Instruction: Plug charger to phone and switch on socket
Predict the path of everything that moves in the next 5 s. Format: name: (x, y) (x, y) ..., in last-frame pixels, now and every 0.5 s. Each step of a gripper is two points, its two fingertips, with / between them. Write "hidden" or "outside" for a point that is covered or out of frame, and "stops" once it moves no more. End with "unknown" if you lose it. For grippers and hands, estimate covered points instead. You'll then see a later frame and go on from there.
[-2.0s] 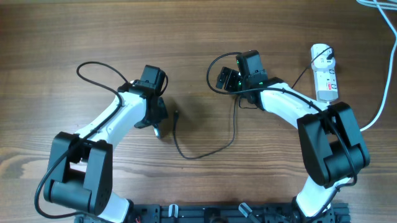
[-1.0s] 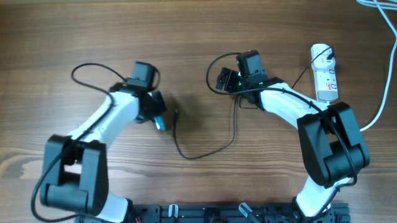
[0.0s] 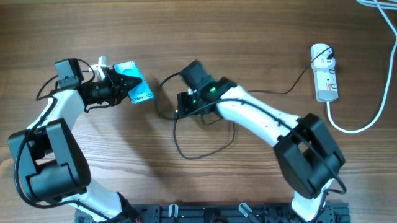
black charger cable: (234, 116) (236, 116) (238, 115) (239, 115) (240, 115) (237, 115) (227, 112) (226, 110) stops
robot's right gripper: (179, 107)/(194, 106) (167, 124)/(177, 122) (196, 114)/(202, 114) (192, 116)/(199, 117) (196, 117)/(196, 117) (167, 129)/(167, 129) (149, 125)/(149, 125) (150, 116)/(150, 116) stops

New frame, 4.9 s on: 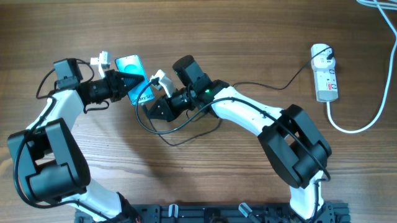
blue-screen smartphone: (135, 80) (134, 79) (134, 79) (133, 76) (137, 77) (144, 76) (144, 75) (144, 75) (142, 74) (141, 71) (140, 70)
robot's left gripper: (142, 78)/(142, 78) (142, 78)/(142, 78) (142, 78)/(142, 78) (140, 75)/(140, 75) (148, 76)/(148, 76) (151, 75)/(151, 75) (151, 74)/(151, 74) (152, 74)/(152, 74) (151, 73)/(151, 73) (150, 72)/(150, 72) (148, 70)/(148, 70)
robot's right gripper: (148, 115)/(148, 115) (152, 113)/(152, 113) (150, 115)/(150, 115) (151, 115)/(151, 115) (157, 120)/(157, 120) (153, 115)/(153, 115) (156, 113)/(156, 113) (156, 112)/(156, 112) (154, 110)/(154, 110) (154, 108)/(154, 108) (153, 104)/(153, 104)

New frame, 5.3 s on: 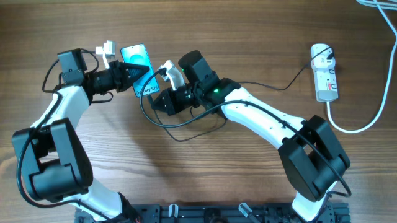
blue-screen smartphone: (140, 70) (142, 73) (145, 74) (145, 73) (145, 74) (149, 77) (155, 83) (161, 89) (163, 92) stops
black charger cable: (228, 107) (228, 108) (228, 109) (227, 109) (227, 109) (230, 110) (233, 113) (237, 115) stops
robot's left gripper: (148, 70)/(148, 70) (150, 72)/(150, 72) (152, 73)/(152, 73) (153, 73)/(153, 73) (151, 71)/(151, 71) (152, 76)/(152, 75) (170, 89)/(170, 89) (172, 94)/(172, 94) (167, 91)/(167, 91) (166, 92)/(167, 92) (164, 94)/(166, 93)
robot's right gripper: (152, 104)/(153, 104) (155, 107)/(169, 102) (151, 116)/(163, 110) (155, 110)/(155, 110) (152, 108)/(152, 108) (163, 92)/(184, 87) (192, 81)/(218, 80) stops

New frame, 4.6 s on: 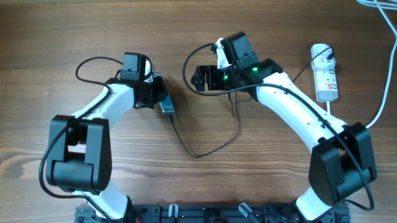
blue-screen smartphone: (163, 93) (162, 93) (163, 94) (164, 95) (164, 98) (164, 101) (167, 100) (169, 99) stops
robot's left gripper: (166, 93)/(166, 93) (163, 94)/(165, 93) (161, 95)/(166, 92) (161, 96)/(166, 94) (160, 99)/(166, 96) (160, 104)/(167, 100) (158, 103)/(168, 97) (152, 96)/(161, 90) (108, 94)/(125, 75) stops
robot's right gripper: (193, 80)/(218, 80) (193, 80)/(219, 80) (193, 80)/(219, 80) (193, 80)/(218, 80) (193, 80)/(219, 80) (193, 80)/(219, 80) (193, 80)/(219, 80) (193, 80)/(219, 80) (193, 80)/(219, 80) (193, 76)/(216, 79) (208, 44)/(237, 52)

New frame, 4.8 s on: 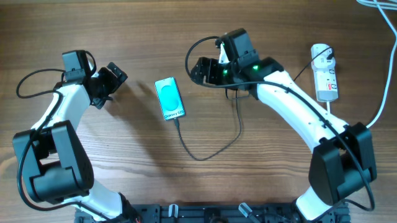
robot's right gripper: (193, 72)/(217, 78) (272, 16)/(305, 30) (345, 29)/(371, 52) (355, 63)/(375, 87) (343, 76)/(361, 99) (345, 73)/(364, 96) (351, 74)/(371, 96) (337, 77)/(356, 99) (339, 71)/(357, 92) (335, 72)/(354, 93) (335, 71)/(354, 92)

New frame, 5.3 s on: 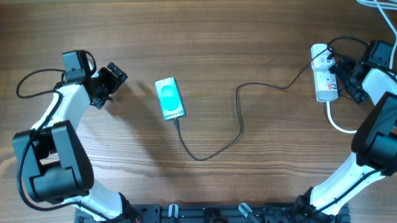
robot's left gripper: (108, 94)/(125, 75) (108, 94)/(125, 75) (108, 94)/(125, 75) (108, 94)/(125, 75) (108, 94)/(125, 75) (108, 94)/(125, 75) (108, 94)/(125, 75) (109, 92)/(126, 73) (100, 62)/(123, 44) (97, 68)/(121, 51) (111, 115)/(133, 99)

